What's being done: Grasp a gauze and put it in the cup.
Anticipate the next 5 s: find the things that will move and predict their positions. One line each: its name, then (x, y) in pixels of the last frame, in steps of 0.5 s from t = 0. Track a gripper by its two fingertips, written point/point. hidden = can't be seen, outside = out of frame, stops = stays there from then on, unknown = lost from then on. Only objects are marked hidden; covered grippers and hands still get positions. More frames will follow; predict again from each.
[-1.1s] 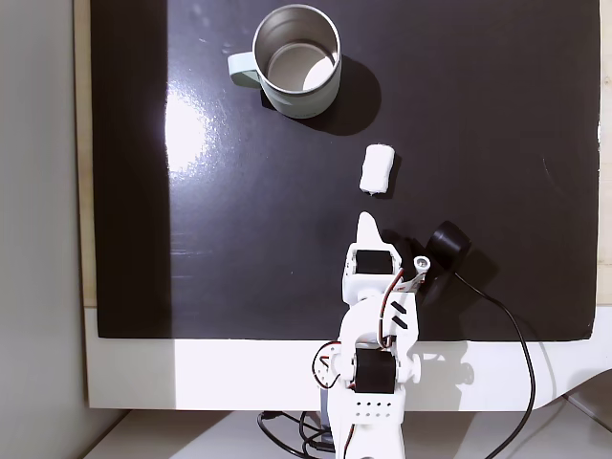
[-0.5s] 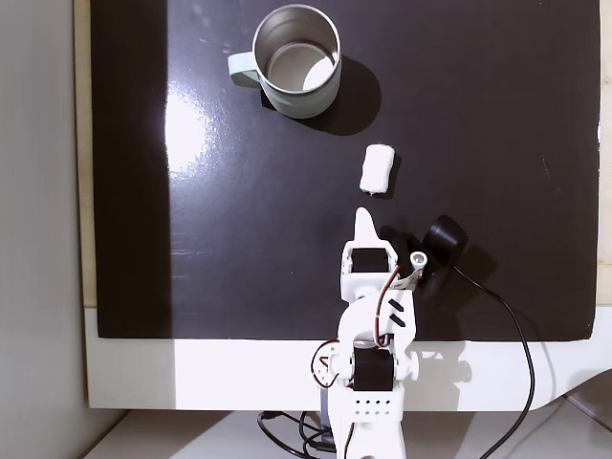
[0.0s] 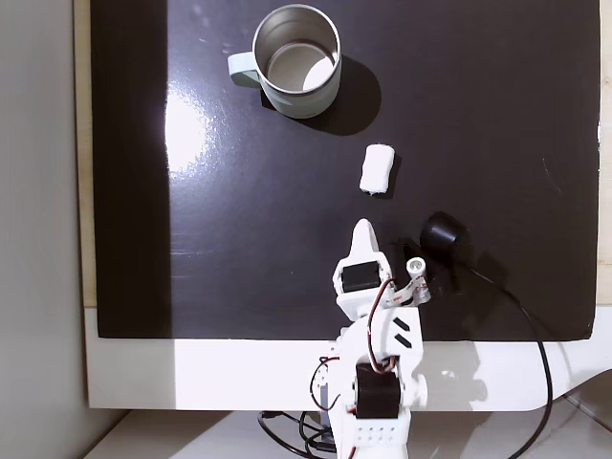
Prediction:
gripper: (371, 221)/(371, 221) (382, 219)/(373, 209) (398, 215)/(371, 199) (413, 193)/(386, 178) (406, 178)/(381, 164) (396, 177)/(373, 164) (394, 176)/(387, 172) (390, 170)/(383, 166) (381, 155)/(373, 151) (327, 94)/(320, 90) (280, 83)/(273, 79)

